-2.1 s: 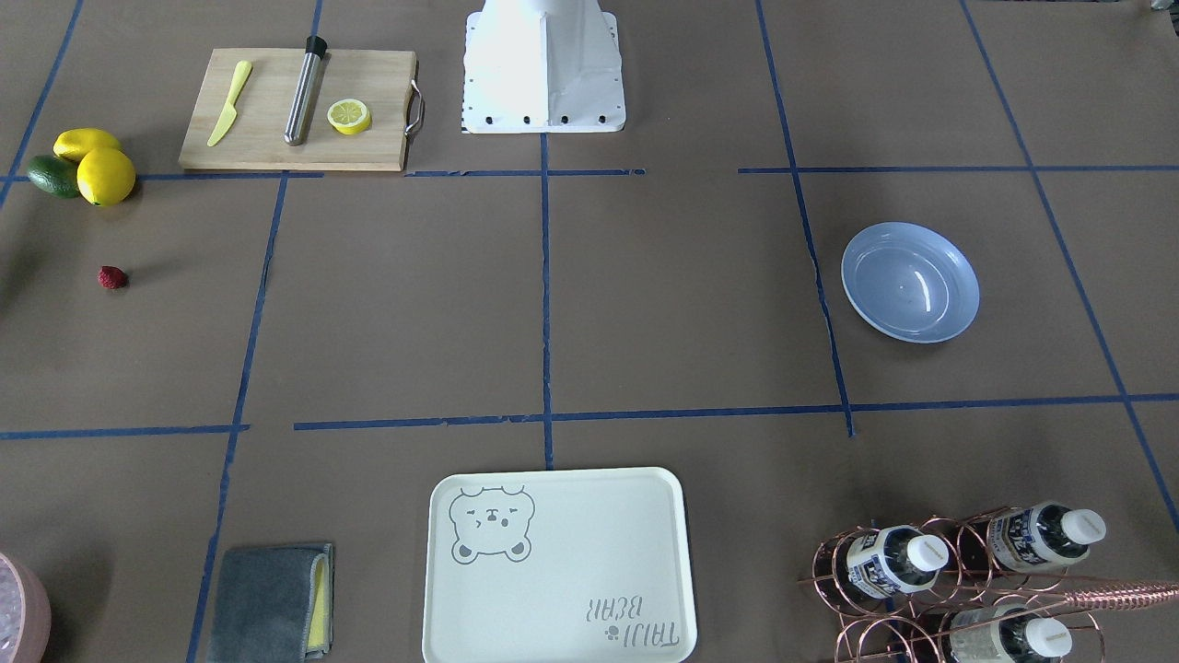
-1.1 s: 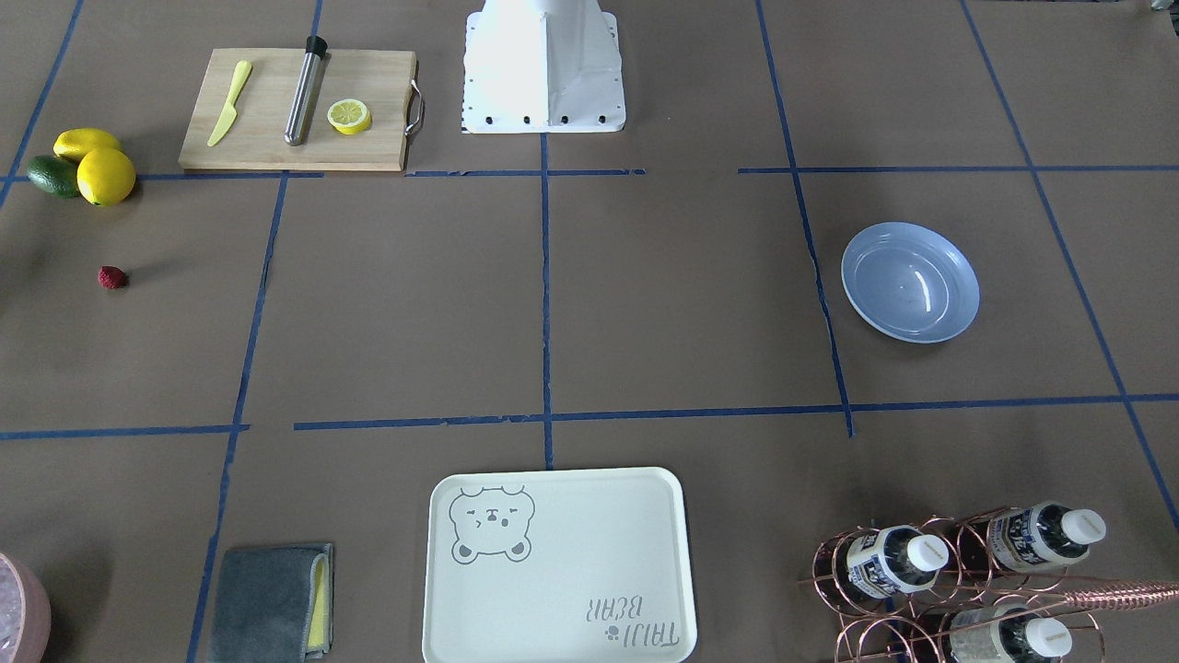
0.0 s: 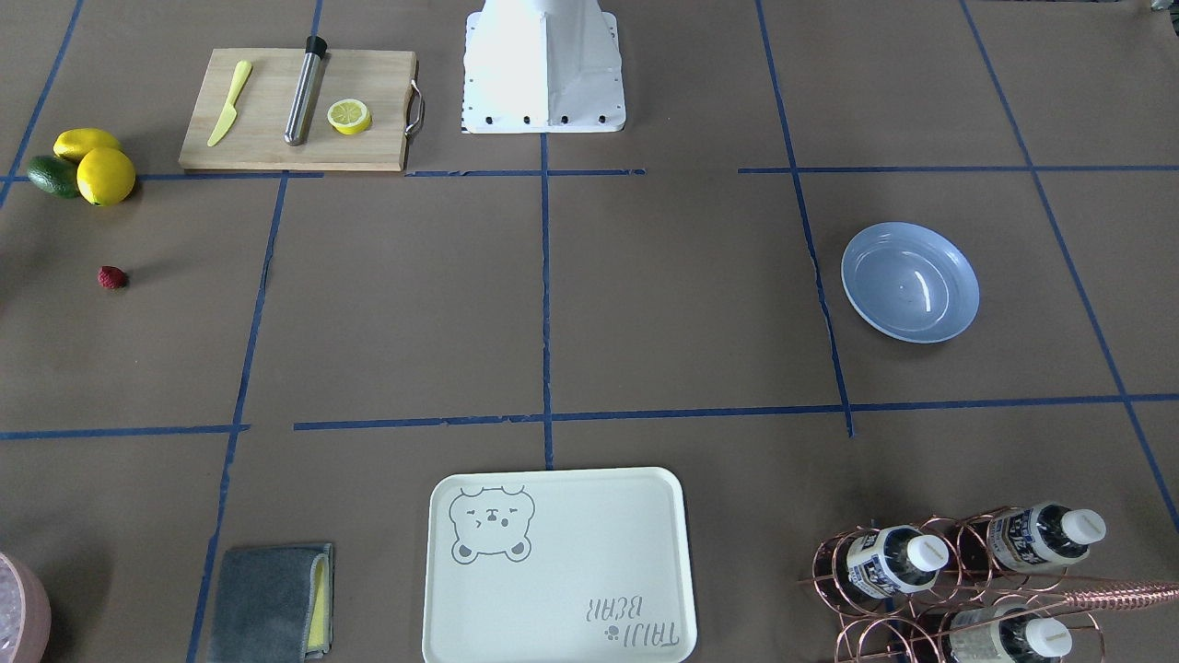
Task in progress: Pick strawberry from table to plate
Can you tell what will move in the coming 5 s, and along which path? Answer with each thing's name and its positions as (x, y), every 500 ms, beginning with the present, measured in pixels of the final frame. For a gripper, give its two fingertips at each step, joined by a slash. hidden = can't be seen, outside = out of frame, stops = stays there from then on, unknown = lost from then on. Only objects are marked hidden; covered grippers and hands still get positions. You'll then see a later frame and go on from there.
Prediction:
blue plate: (910, 282) (910, 282) (910, 282) (910, 282) (909, 281) (889, 273) (825, 272) (675, 286) (572, 293) (560, 287) (549, 282)
robot's left gripper: outside outside/(1125, 262) (1094, 291)/(1052, 274) (1007, 291)/(976, 279) (984, 287)/(956, 276) (965, 287)/(960, 285) (911, 289)/(909, 288) (754, 318)/(752, 318) (625, 296)/(622, 296) (612, 289)/(608, 289) (628, 287)/(597, 281)

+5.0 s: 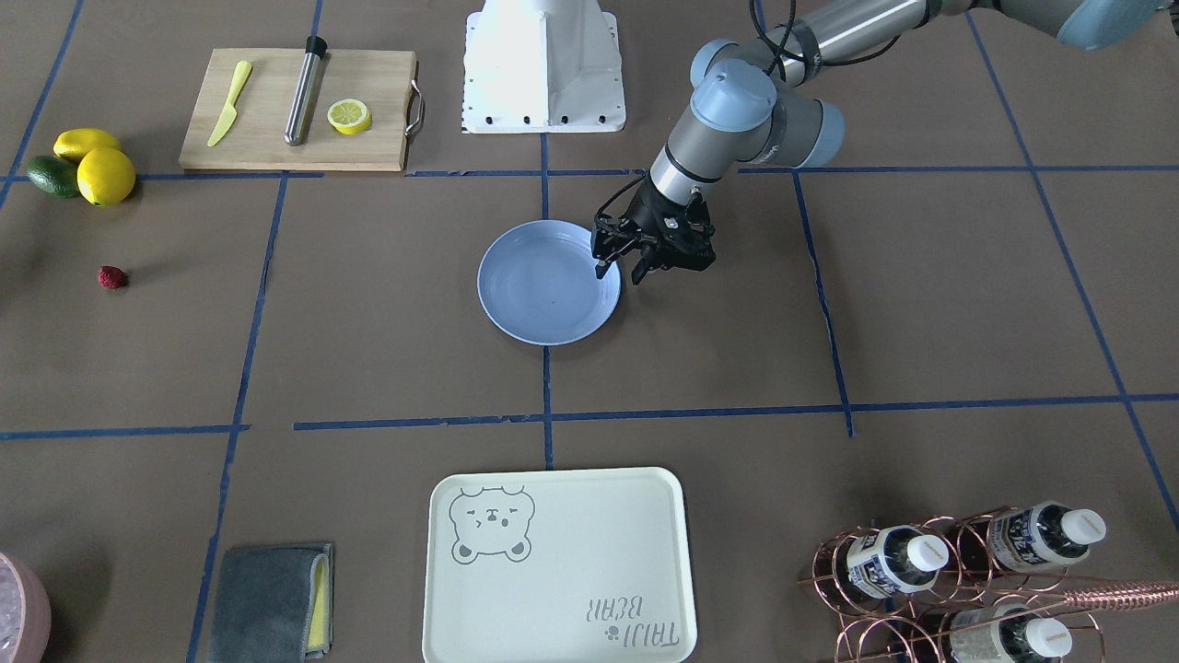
red strawberry: (112, 278) (112, 278) (112, 278) (112, 278) (112, 278) (112, 278) (112, 278) (115, 276) (126, 267) (247, 258) (398, 248)
robot's left gripper: (625, 287)/(596, 282) (730, 297)/(663, 279) (981, 315)/(901, 299) outside/(1147, 291) outside outside stops
robot's right gripper: outside outside outside (69, 234)/outside (171, 240)/(99, 261) (164, 256)/(95, 273) (141, 274)/(71, 290) (133, 280)/(83, 293) (134, 278)/(112, 284) (214, 267)/(193, 274) (410, 256)/(388, 261)

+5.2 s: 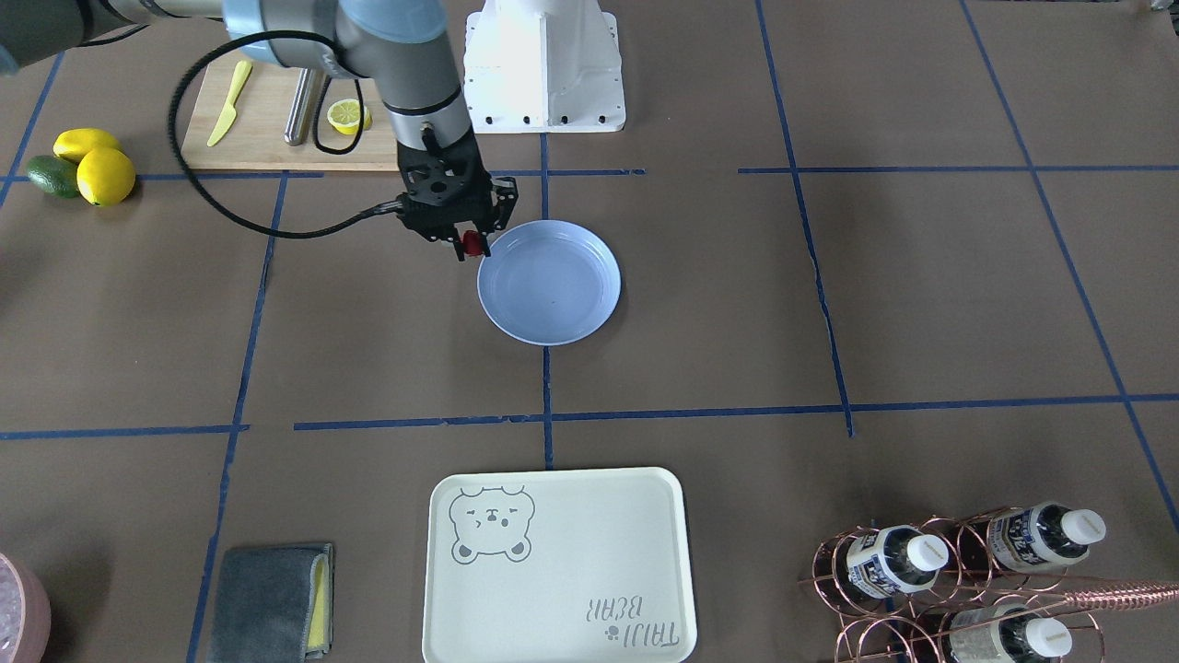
red strawberry: (472, 243) (510, 261) (548, 279) stops
robot's right gripper: (485, 256)/(463, 259) (561, 279)/(541, 280) (571, 295)/(552, 296) (569, 293)/(550, 294) (562, 295)/(543, 296) (565, 295)/(542, 296) (563, 275)/(497, 281) (400, 329)/(320, 344) (19, 362)/outside outside outside

